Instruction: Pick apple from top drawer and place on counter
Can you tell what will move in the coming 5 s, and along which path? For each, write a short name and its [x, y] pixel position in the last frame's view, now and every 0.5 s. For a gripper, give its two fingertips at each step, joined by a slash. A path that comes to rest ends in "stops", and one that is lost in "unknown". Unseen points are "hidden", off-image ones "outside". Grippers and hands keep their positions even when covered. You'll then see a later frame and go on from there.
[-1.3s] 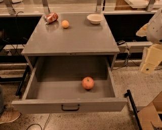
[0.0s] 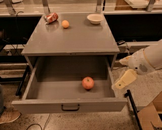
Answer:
red apple: [88, 83] [88, 83] [88, 83] [88, 83] [88, 83] [88, 83] [88, 83] [88, 83] [89, 81] [90, 77] [92, 74]
robot gripper: [113, 88]/[119, 61] [110, 87]/[117, 61] [106, 86]/[115, 61] [102, 86]/[112, 61] [97, 87]/[107, 63] [92, 89]/[102, 67] [88, 91]/[97, 70] [85, 92]/[94, 72] [85, 89]/[93, 71] [86, 85]/[91, 69] [87, 80]/[90, 68]

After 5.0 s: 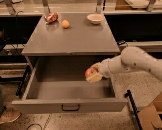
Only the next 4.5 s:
red apple: [92, 74] [95, 64] [99, 54] [100, 46] [99, 41] [97, 38] [96, 37] stops
robot gripper: [87, 80]/[90, 68] [90, 70]/[93, 57] [93, 60]/[96, 47] [95, 51]/[98, 39] [94, 45]/[97, 34] [92, 41]/[96, 31] [90, 40]/[95, 31] [90, 40]/[95, 31] [90, 41]/[100, 23] [94, 41]/[103, 25]

